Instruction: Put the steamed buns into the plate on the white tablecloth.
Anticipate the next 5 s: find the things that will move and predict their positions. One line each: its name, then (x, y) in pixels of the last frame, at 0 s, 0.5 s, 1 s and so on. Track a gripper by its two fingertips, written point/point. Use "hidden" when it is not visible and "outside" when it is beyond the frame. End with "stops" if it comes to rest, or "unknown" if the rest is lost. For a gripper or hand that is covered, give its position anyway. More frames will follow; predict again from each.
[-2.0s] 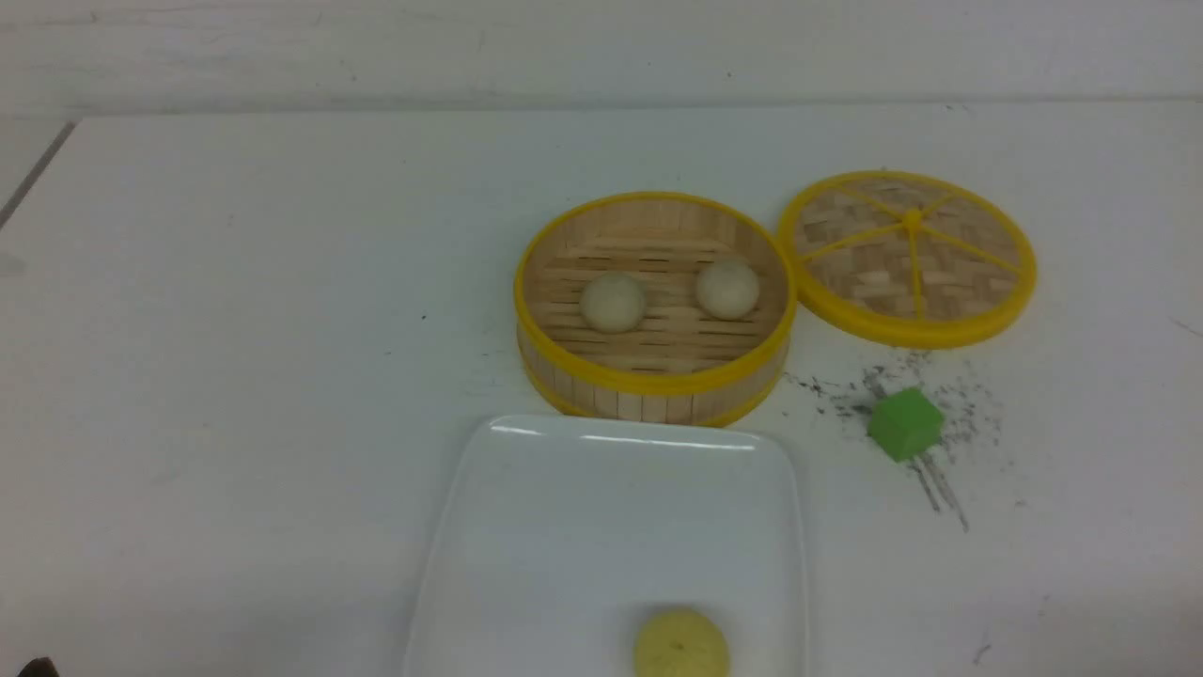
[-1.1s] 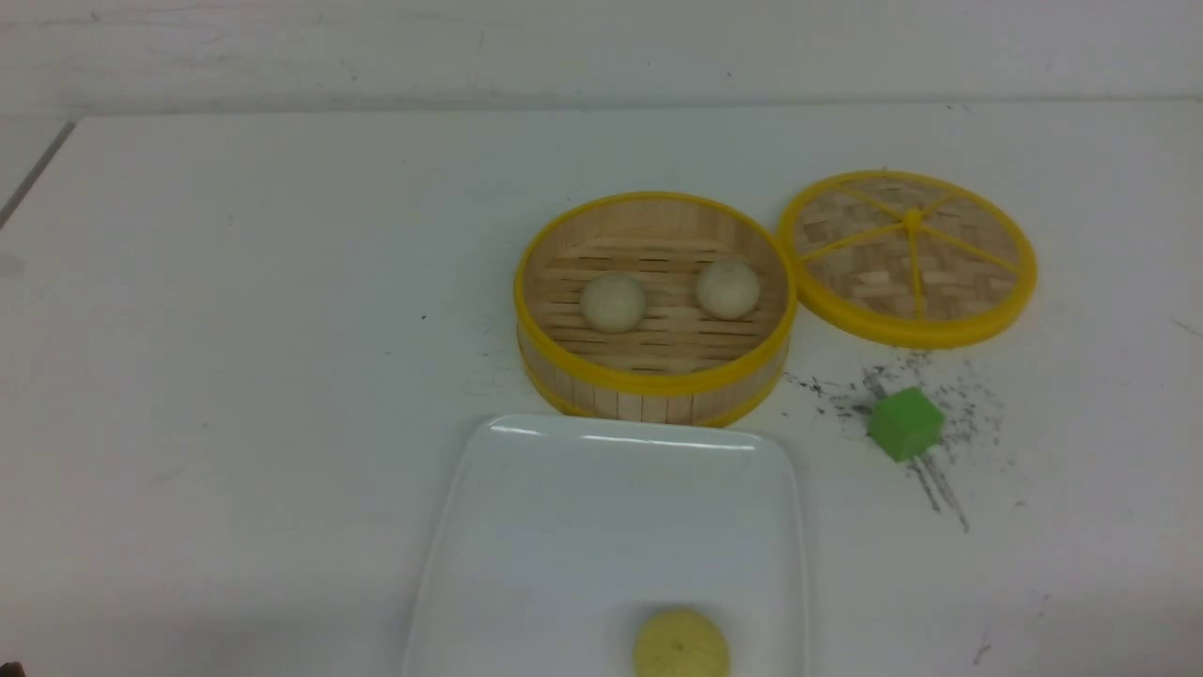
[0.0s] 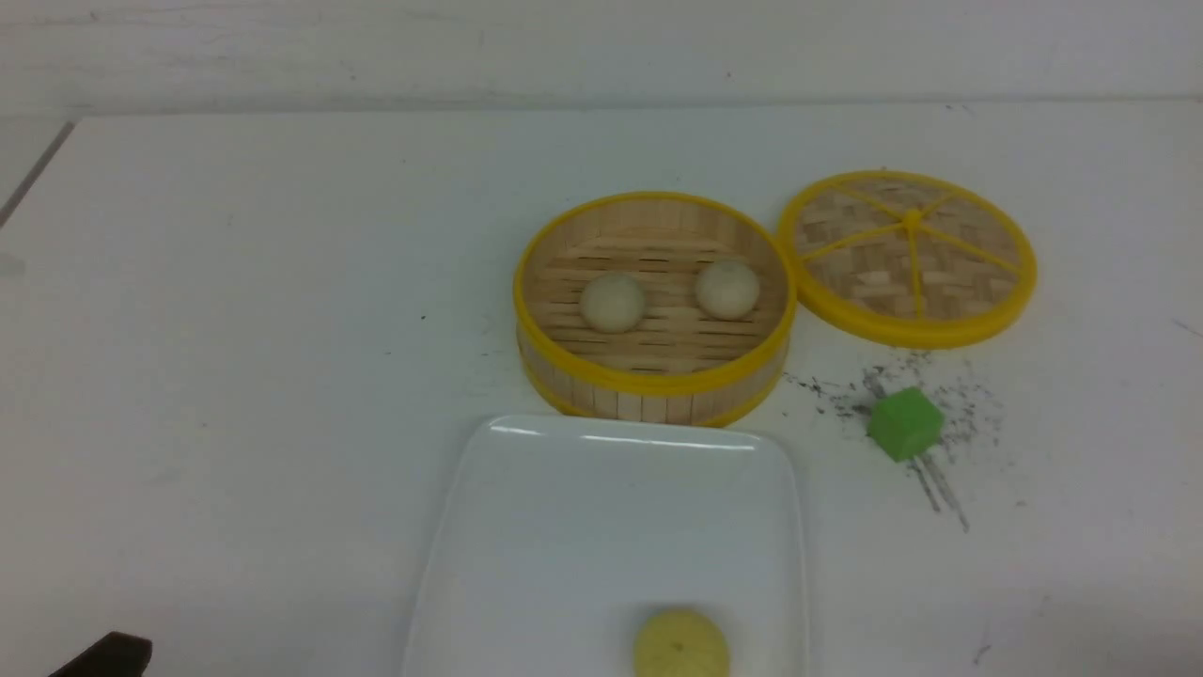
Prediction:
white steamed bun: (727, 288) (727, 288) (727, 288) (727, 288) (727, 288) (733, 288) (729, 288) (733, 290) (729, 294) (718, 467) (712, 537)
robot's left gripper: outside/(120, 650) (56, 643)/(59, 610) outside (267, 629)/(267, 629) (270, 607)/(276, 605) (269, 606)/(278, 602) (266, 603)/(279, 597) (255, 605)/(270, 598) (251, 613)/(270, 606) (242, 617)/(264, 608) (242, 595)/(269, 585)
robot's right gripper: outside outside outside (913, 376)/(927, 377) (716, 264)/(756, 250) (691, 272)/(739, 250) (691, 235)/(745, 220) (714, 291)/(741, 282) (709, 163)/(714, 162) (707, 503)/(716, 498) (689, 552)/(736, 516)

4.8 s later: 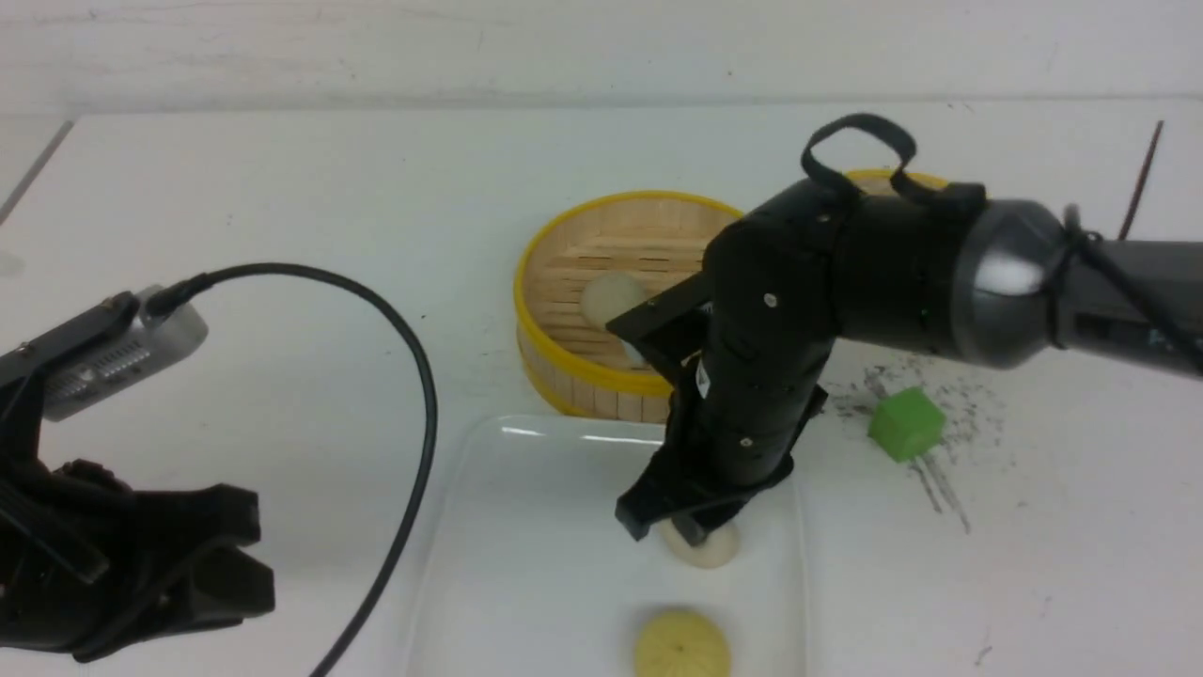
white steamed bun: (701, 532) (727, 545) (713, 553) stops
white steamed bun: (613, 301) (613, 301) (613, 301) (613, 301) (613, 301) (633, 248) (643, 249) (614, 382) (585, 515) (573, 569) (573, 570)
robot's left gripper: (239, 597)/(264, 588) (251, 525)/(286, 509) (322, 393)/(362, 373) (539, 314)/(594, 317) (601, 277)/(660, 287) (613, 310)/(618, 311) (643, 115)/(648, 115) (540, 519)/(561, 522) (526, 520)/(594, 526) (558, 410)/(587, 413) (566, 411)/(567, 411)
robot's right gripper: (682, 530)/(710, 510) (780, 486)/(824, 440) (1024, 348)/(1027, 346) outside outside outside outside (1201, 564)/outside outside outside outside

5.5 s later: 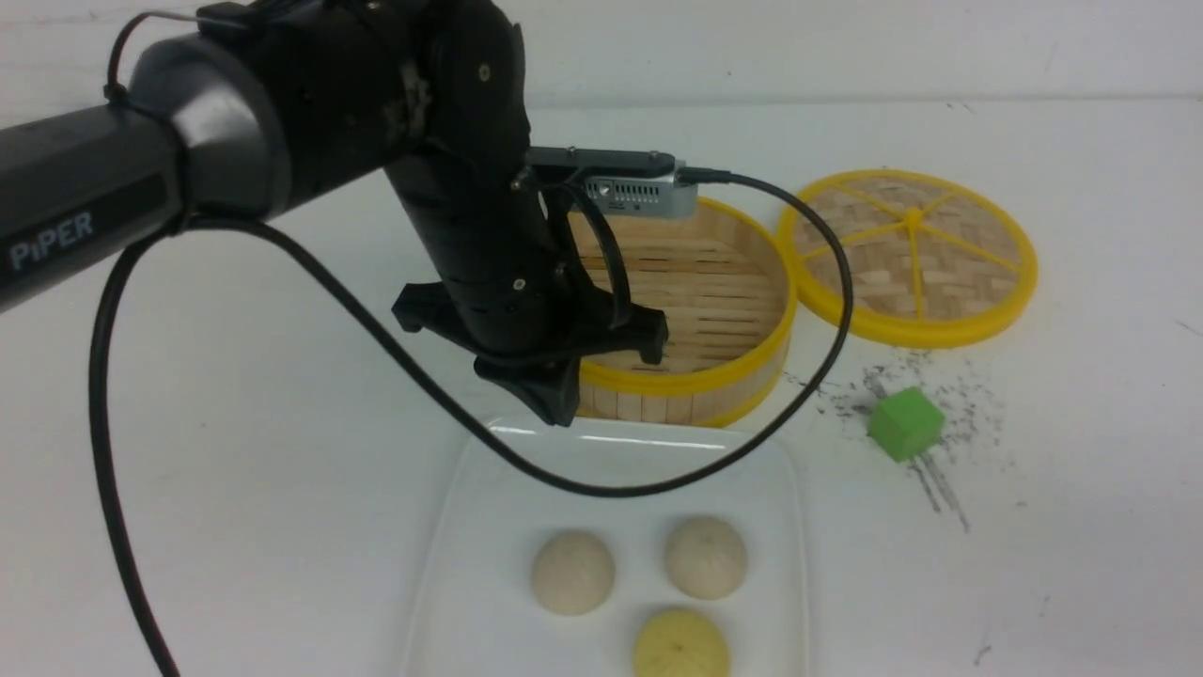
robot's left gripper: (566, 411)/(568, 411) (561, 410)/(564, 410) (553, 407)/(558, 408) (398, 263)/(404, 265) (144, 304)/(152, 306) (297, 399)/(300, 400) (297, 476)/(303, 477) (213, 523)/(221, 525) (24, 661)/(36, 659) outside outside

